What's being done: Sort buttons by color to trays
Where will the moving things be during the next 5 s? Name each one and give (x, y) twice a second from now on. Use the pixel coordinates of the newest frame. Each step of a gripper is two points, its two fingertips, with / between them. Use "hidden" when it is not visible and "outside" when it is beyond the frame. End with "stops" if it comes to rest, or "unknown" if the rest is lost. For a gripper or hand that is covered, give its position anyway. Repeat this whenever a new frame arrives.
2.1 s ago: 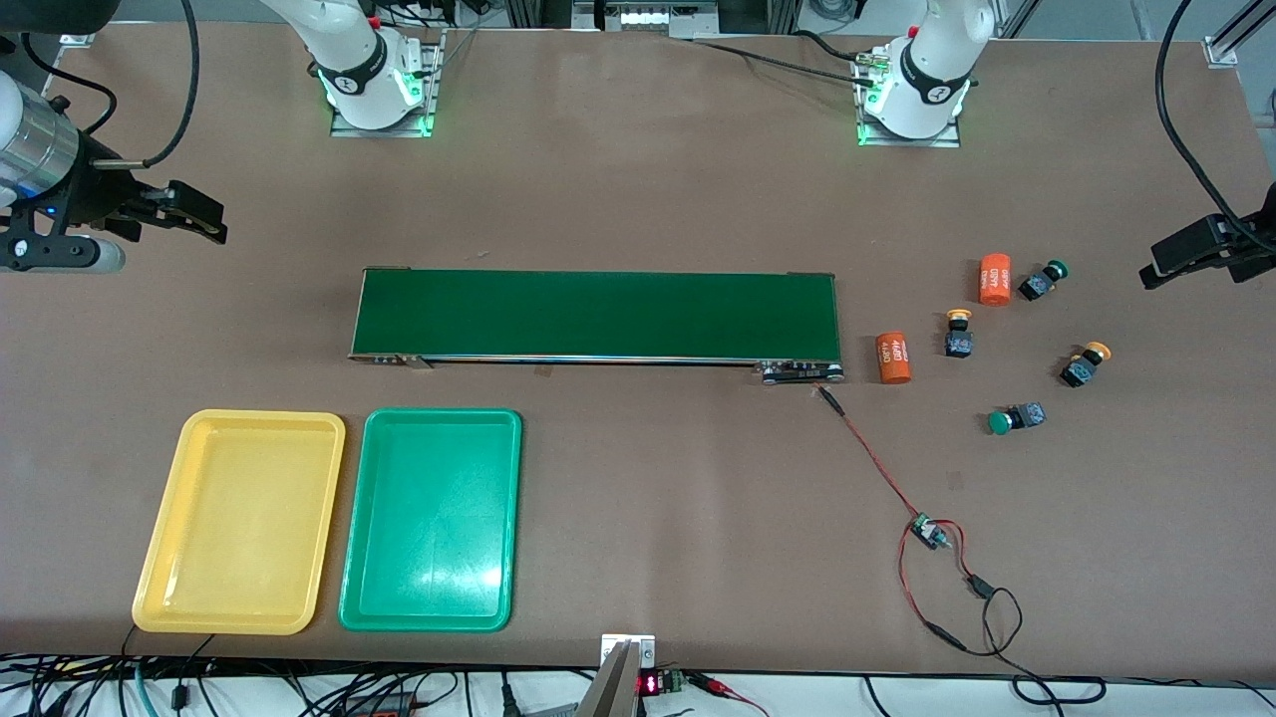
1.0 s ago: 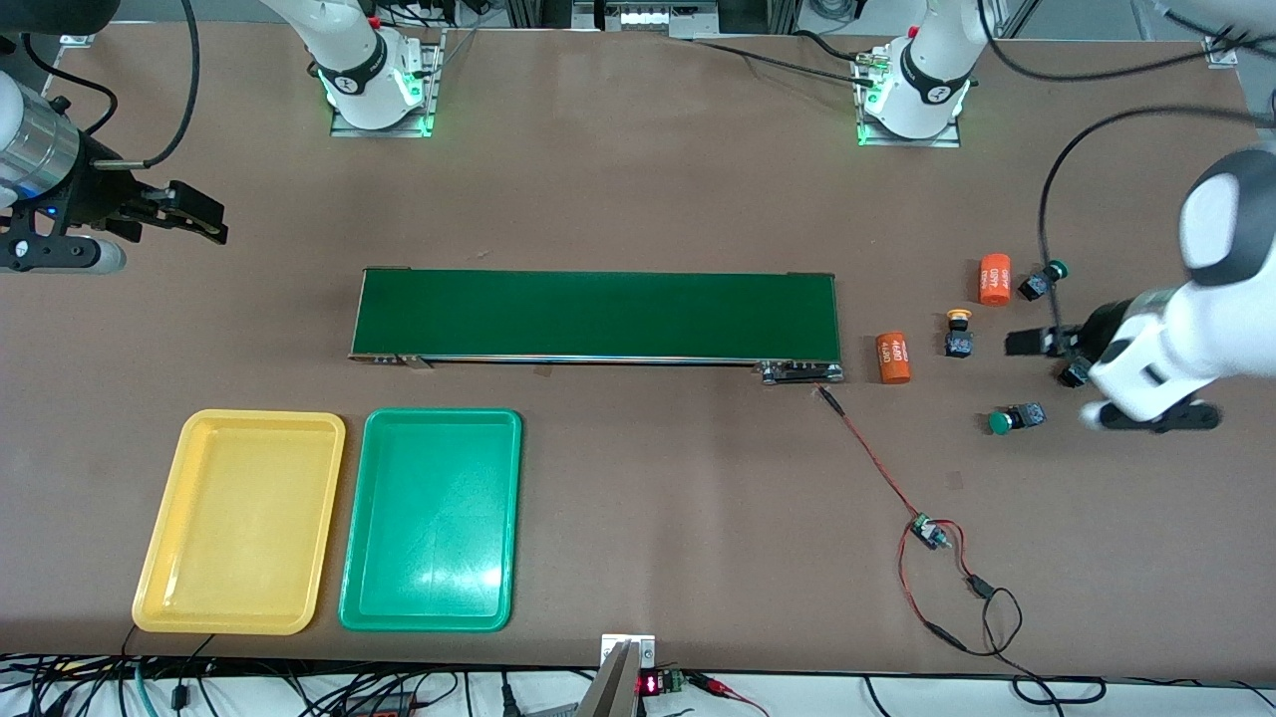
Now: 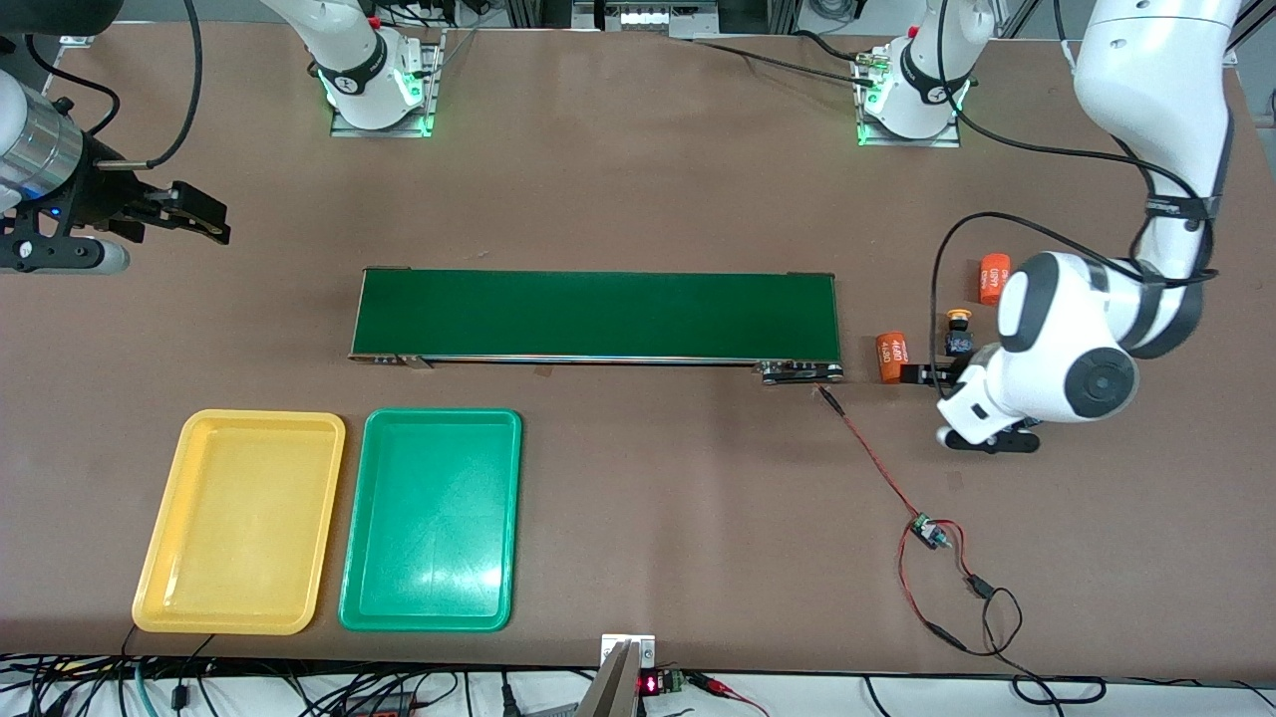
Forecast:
orange cylinder: (893, 358) (893, 358) (893, 358) (893, 358) (893, 358) (902, 367) (898, 353) hidden (847, 311) (820, 310) (789, 310)
robot's left gripper: (908, 373)/(963, 375) (883, 363)/(936, 366) (873, 359)/(924, 362) (871, 352)/(920, 354) (878, 352)/(905, 353) (886, 360)/(913, 362) (881, 349)/(910, 357) (858, 311)/(879, 332) (841, 296)/(850, 324) (803, 285)/(805, 313) (798, 300)/(798, 327)

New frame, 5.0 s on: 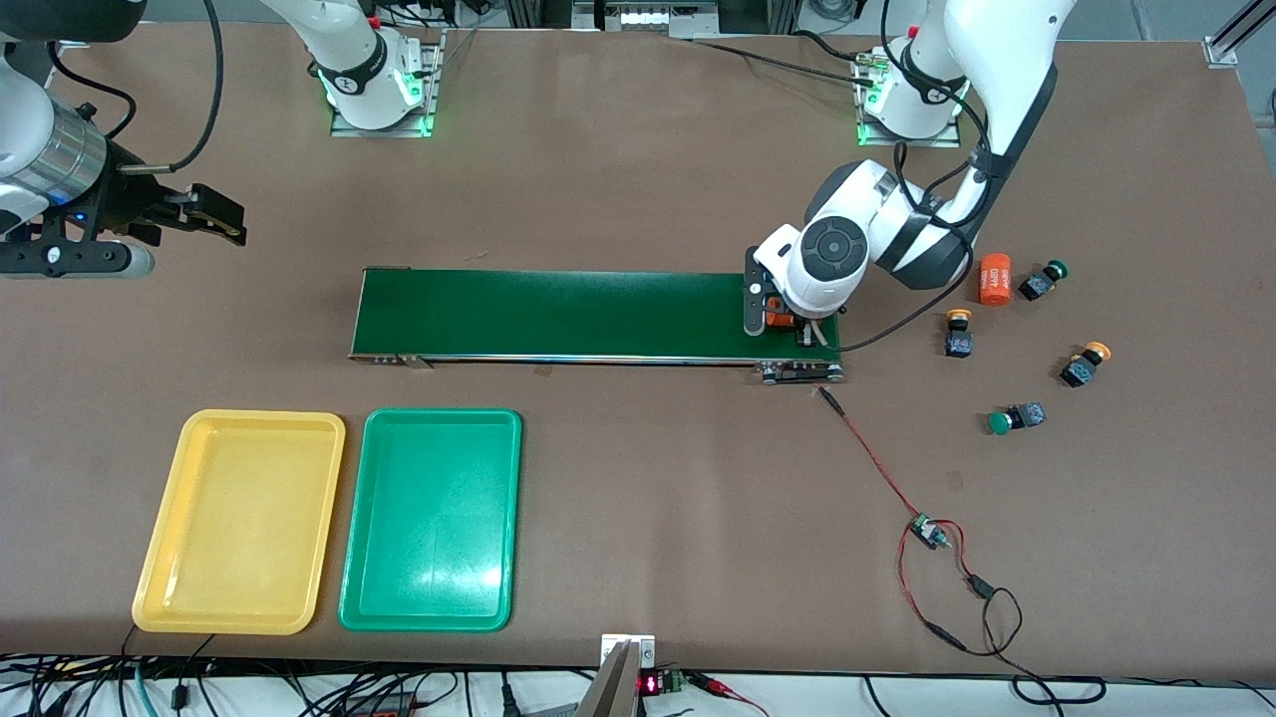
orange cylinder: (790, 309) (779, 316) (765, 310) (753, 303) (742, 306) (730, 307) (717, 307) (705, 307) (693, 306) (681, 305) (669, 305)
robot's left gripper: (799, 300)/(799, 327) (799, 297)/(799, 346) (936, 342)/(960, 405) (1003, 375)/(1039, 428) (1013, 381)/(1057, 420) (1010, 391)/(1038, 439) (1013, 389)/(1027, 441) (1010, 386)/(1023, 436) (1011, 387)/(1022, 437) (1011, 403)/(1016, 434) (1007, 407)/(1011, 431)

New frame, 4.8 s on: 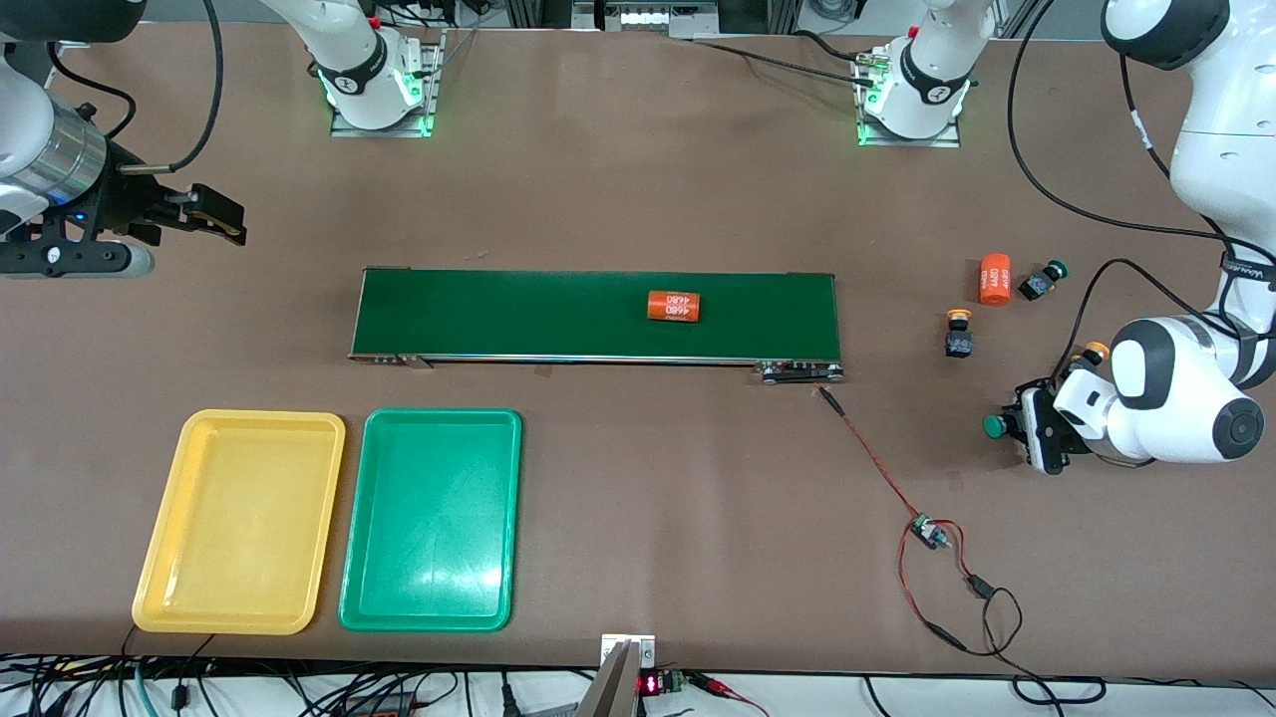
orange cylinder: (674, 305) (660, 305) (648, 305) (636, 305) (624, 305) (612, 305) (600, 305) (586, 305) (575, 305) (563, 305) (549, 305)
green push button: (1011, 422) (1012, 403) (983, 393) (943, 371) (917, 356) hidden hidden hidden (786, 311) (776, 311) (764, 311)
robot's left gripper: (1006, 409)/(1010, 433) (1006, 385)/(1014, 408) (973, 372)/(989, 391) (947, 363)/(967, 378) (882, 323)/(907, 332) (827, 306)/(852, 311) (791, 299)/(816, 304) (782, 304)/(805, 309) (773, 308)/(815, 317) (850, 333)/(907, 335) (909, 352)/(960, 346)

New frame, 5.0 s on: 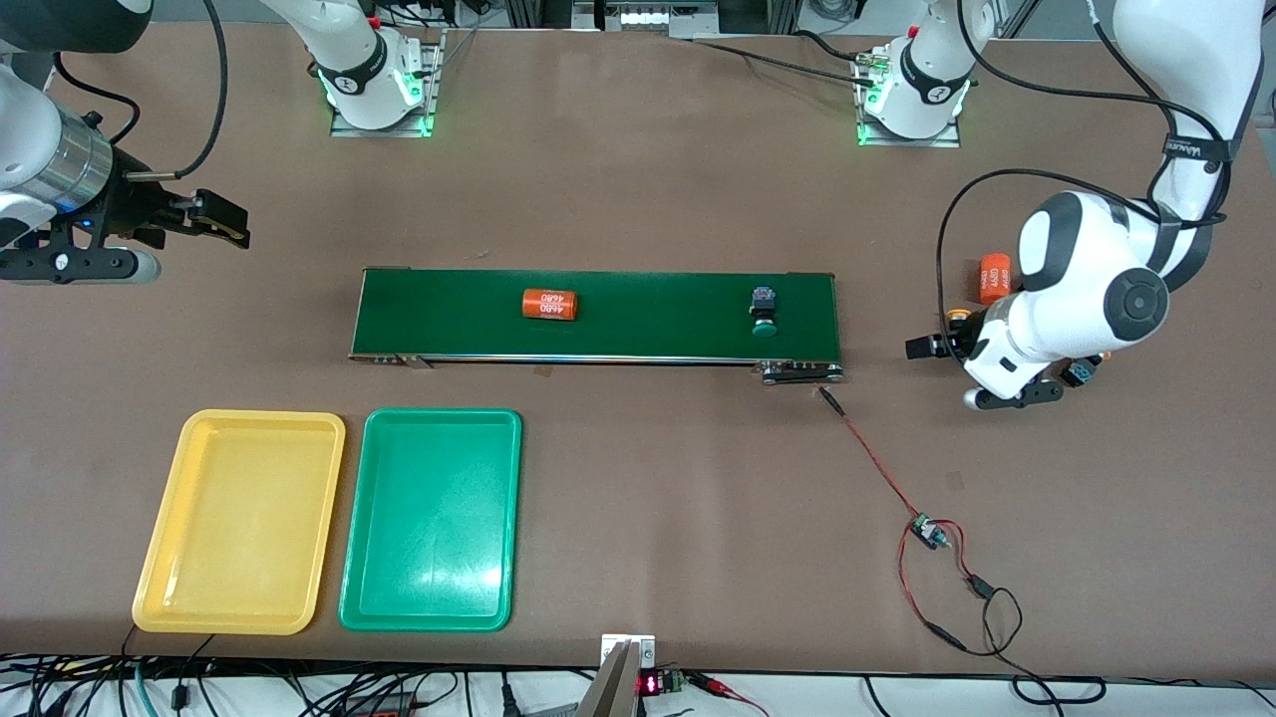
orange cylinder: (548, 305) (537, 303) (527, 303) (514, 303) (502, 303) (490, 303) (476, 303) (465, 303) (453, 303) (442, 303) (432, 303)
green push button: (764, 311) (750, 311) (740, 311) (728, 311) (715, 311) (701, 311) (690, 311) (677, 311) (664, 311) (653, 310) (641, 309)
yellow push button: (957, 333) (957, 333) (957, 333) (957, 333) (954, 332) (943, 327) hidden hidden (801, 317) stops
robot's left gripper: (911, 352)/(962, 346) (938, 352)/(989, 346) (939, 339)/(987, 337) (931, 333)/(977, 337) (933, 331)/(961, 336) (927, 326)/(949, 330) (843, 298)/(866, 305) (788, 302)/(811, 309) (791, 311)/(813, 318) stops
robot's right gripper: (166, 240)/(244, 241) (166, 241)/(244, 240) (150, 241)/(228, 239) (148, 244)/(225, 240) (155, 213)/(230, 206) (244, 194)/(308, 191) (355, 207)/(418, 211) (384, 262)/(444, 265) (395, 278)/(455, 282) (404, 276)/(463, 285) (416, 281)/(475, 288)

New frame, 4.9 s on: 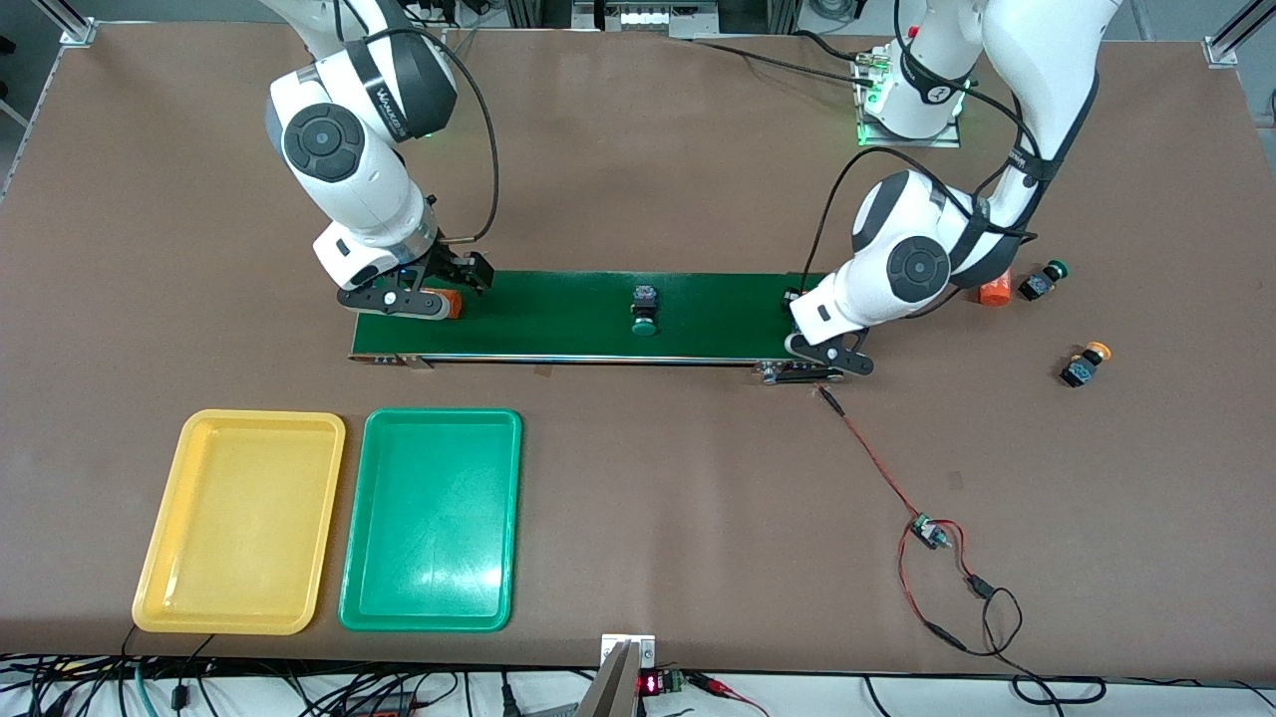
orange cylinder: (435, 303) (423, 303) (411, 301) (396, 301) (384, 301) (372, 301) (362, 297) (350, 294) (330, 300) (310, 306) (309, 307)
green push button: (644, 309) (632, 309) (622, 309) (609, 309) (597, 309) (586, 309) (574, 309) (564, 309) hidden hidden (522, 311)
yellow push button: (800, 317) (791, 317) (783, 317) (770, 317) (758, 317) (746, 315) (735, 315) (724, 315) (711, 315) (698, 315) (686, 315)
orange cylinder: (995, 279) (995, 279) (995, 279) (995, 279) (995, 279) (995, 279) (995, 279) (994, 281) (987, 293) (979, 306) (913, 338)
robot's left gripper: (792, 315)/(814, 322) (786, 320)/(831, 336) (887, 345)/(942, 353) (963, 334)/(1015, 332) (970, 302)/(1020, 304) (990, 286)/(1039, 290) (968, 278)/(1014, 283) (969, 278)/(1012, 286) (977, 279)/(1000, 284) (965, 302)/(989, 314) (910, 329)/(931, 353)
robot's right gripper: (416, 280)/(476, 287) (415, 281)/(475, 288) (411, 286)/(471, 293) (441, 286)/(500, 293) (486, 293)/(543, 298) (515, 292)/(571, 296) (524, 294)/(579, 297) (521, 296)/(576, 300) (516, 308)/(569, 314) (513, 316)/(565, 322) (487, 312)/(541, 313)

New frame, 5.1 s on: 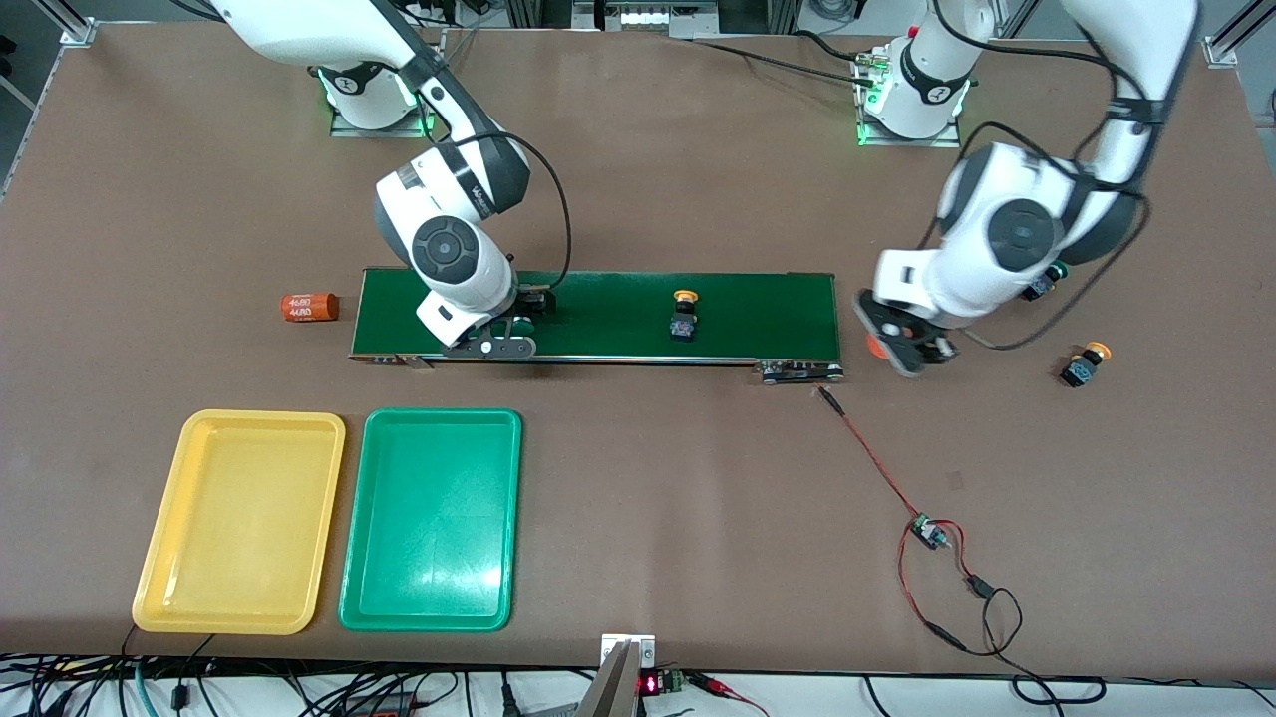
green push button: (522, 311) (509, 309) (498, 309) (485, 307) (473, 307) (460, 307) (449, 308) (439, 310) (428, 311) (420, 316) (415, 319)
yellow push button: (684, 315) (670, 315) (658, 315) (645, 315) (633, 315) (621, 313) (609, 313) (597, 313) (585, 313) (572, 313) (564, 313)
orange cylinder: (893, 341) (818, 318) (789, 312) (776, 309) (783, 312) (776, 314) (765, 313) (753, 312) (740, 311) (728, 311) (720, 311)
robot's left gripper: (883, 324)/(902, 349) (801, 310)/(812, 337) (774, 301)/(782, 328) (772, 298)/(774, 325) (781, 303)/(781, 329) (783, 296)/(783, 334) (815, 294)/(820, 346) (941, 328)/(969, 380) (1009, 324)/(1050, 366) (1021, 314)/(1065, 347) (1027, 293)/(1067, 324)
robot's right gripper: (483, 306)/(536, 306) (462, 291)/(518, 291) (333, 277)/(393, 276) (362, 261)/(417, 261) (382, 269)/(435, 274) (411, 274)/(462, 278) (419, 280)/(469, 283) (426, 288)/(464, 289) (404, 303)/(441, 302) (411, 306)/(435, 306) (376, 319)/(398, 319)

